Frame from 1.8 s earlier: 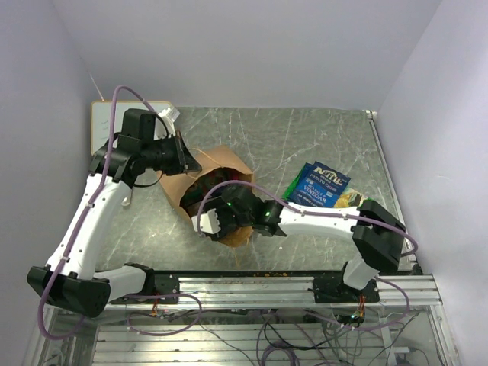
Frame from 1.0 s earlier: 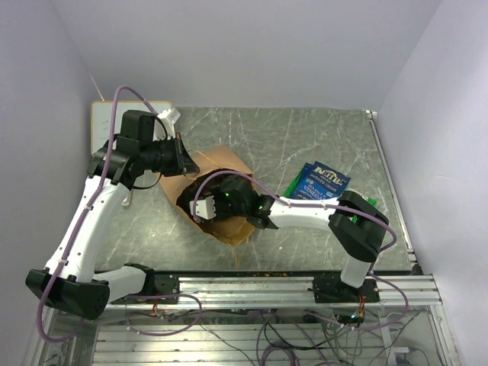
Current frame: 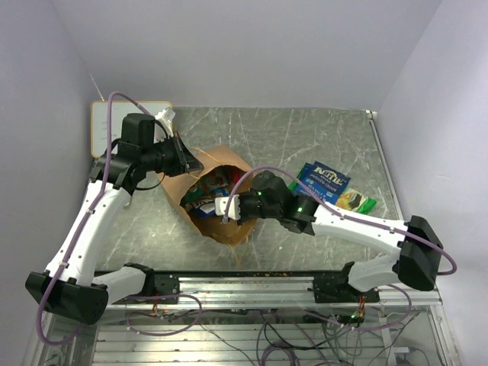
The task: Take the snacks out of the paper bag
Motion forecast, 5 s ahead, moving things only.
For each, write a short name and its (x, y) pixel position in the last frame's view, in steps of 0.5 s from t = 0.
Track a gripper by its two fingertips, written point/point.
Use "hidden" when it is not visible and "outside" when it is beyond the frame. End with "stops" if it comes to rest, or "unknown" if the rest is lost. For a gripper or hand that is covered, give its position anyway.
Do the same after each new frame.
blue Burts crisp bag: (207, 206) (226, 202) (265, 185) (282, 161) (296, 157) (331, 158) (324, 171) (320, 180) (319, 188) stops
robot's right gripper: (224, 204)/(224, 203) (237, 208)/(237, 207) (270, 187)/(270, 186) (285, 153)/(286, 153) (299, 148)/(300, 149) (334, 158)/(335, 159) (328, 170)/(328, 171) (321, 179)/(321, 179) (324, 189)/(324, 190) (323, 191)/(323, 192) (320, 190)/(321, 194)

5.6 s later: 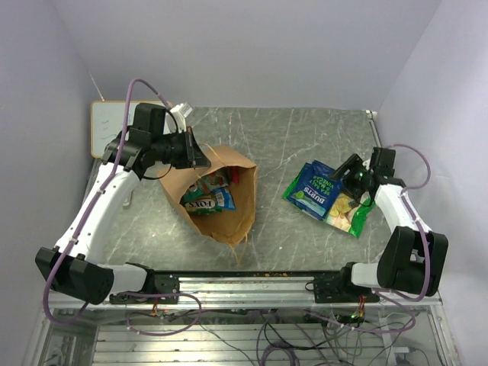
small light blue snack packet: (223, 199) (223, 199) (223, 199) hidden hidden hidden hidden (220, 196) (231, 204) (269, 180) (303, 169)
robot's right gripper: (328, 176)/(339, 188) (254, 197)/(269, 193) (238, 228)/(246, 212) (221, 217)/(221, 201) (218, 215)/(217, 198) (221, 214)/(221, 201) (221, 206)/(221, 203) (221, 201)/(221, 200) (235, 209)/(235, 208) (277, 185)/(277, 183) (297, 158)/(298, 157)

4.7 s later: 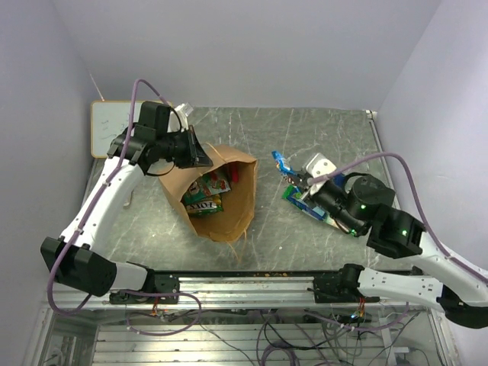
small light blue snack packet: (284, 166) (313, 171) hidden hidden hidden (337, 203) (338, 200) stops
robot's left gripper: (212, 163)/(212, 163) (214, 161)/(214, 161) (215, 163)/(215, 163) (215, 165)/(215, 165) (215, 165)/(215, 165) (215, 165)/(215, 165) (214, 172)/(214, 172) (216, 178)/(216, 178) (211, 168)/(211, 168) (211, 171)/(211, 171) (209, 171)/(209, 171)
robot's right gripper: (287, 171)/(288, 170) (320, 162)/(321, 162) (351, 184)/(352, 184) (345, 192)/(346, 193) (338, 201)/(339, 202) (329, 190)/(344, 197) (269, 190)/(279, 177) (221, 228)/(219, 212) (215, 227)/(210, 214) (209, 218)/(205, 206) (206, 206)/(206, 206)

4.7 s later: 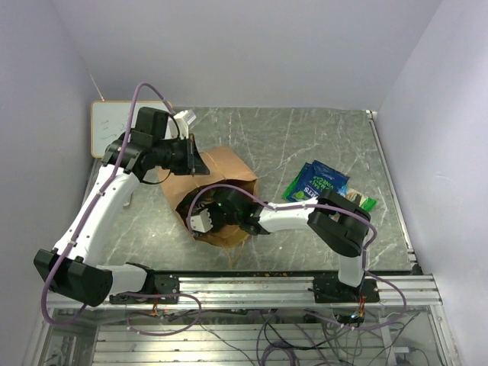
small light blue snack packet: (339, 198) (339, 198) (339, 198) (339, 198) hidden hidden (339, 198) hidden hidden (350, 182) (350, 182)
green and yellow Fox's candy bag: (204, 208) (204, 210) (207, 213) (223, 211) (256, 184) (286, 158) (312, 158) (316, 167) (317, 178) (318, 185) (317, 186)
robot's right gripper: (206, 210)/(205, 207) (209, 206)/(209, 205) (218, 211)/(218, 210) (231, 206)/(231, 205) (278, 167)/(278, 166) (297, 162)/(298, 161) (325, 162)/(326, 161) (317, 159)/(317, 158) (316, 186)/(317, 186) (314, 208)/(316, 201) (311, 223)/(313, 212)

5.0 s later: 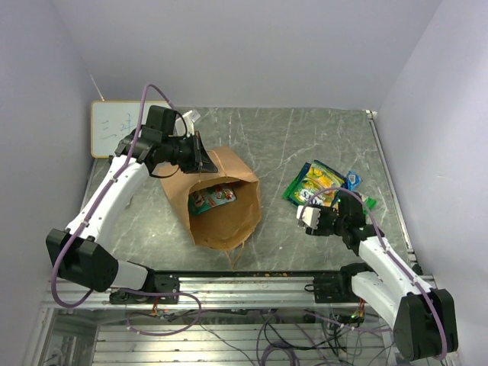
teal Fox's candy bag: (211, 197) (211, 197) (211, 197) (210, 197) (210, 197) hidden hidden hidden (203, 203) (212, 196) (238, 154)
robot's left gripper: (217, 170)/(217, 170) (216, 169)/(216, 169) (216, 168)/(216, 168) (215, 170)/(215, 170) (214, 167)/(214, 167) (214, 168)/(214, 168) (213, 167)/(213, 167) (209, 164)/(209, 164) (208, 160)/(208, 160) stops
robot's right gripper: (311, 223)/(313, 212) (305, 202)/(311, 184) (249, 218)/(248, 197) (218, 226)/(213, 208) (206, 212)/(201, 196) (207, 210)/(203, 196) (201, 196)/(200, 195) (207, 199)/(207, 198) (211, 200)/(211, 199) (221, 198)/(221, 197) (252, 151)/(253, 150)

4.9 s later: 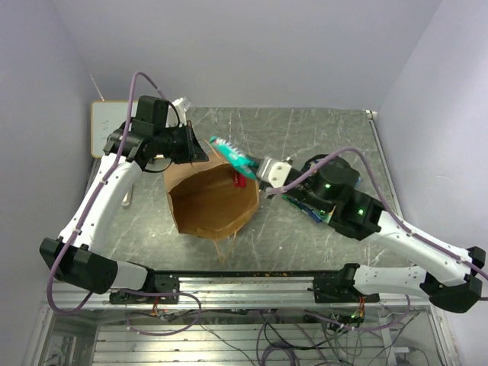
teal Fox's candy bag: (233, 157) (274, 128) (321, 128) (326, 184) (327, 187) (322, 188) (321, 188) (322, 195) (326, 217) (329, 232) (329, 232)
robot's left gripper: (208, 158)/(208, 158) (205, 160)/(205, 160) (207, 161)/(207, 161) (209, 163)/(209, 163) (210, 165)/(210, 165) (209, 163)/(209, 163) (210, 163)/(210, 163) (211, 161)/(211, 161) (210, 162)/(210, 162) (212, 166)/(212, 166) (214, 167)/(214, 167)
robot's right gripper: (244, 158)/(245, 156) (281, 135)/(283, 134) (316, 132)/(317, 132) (335, 171)/(337, 171) (335, 173)/(337, 173) (323, 169)/(327, 170) (318, 171)/(323, 172) (309, 165)/(325, 171) (311, 155)/(334, 162) (301, 160)/(324, 160) (311, 211)/(331, 220)

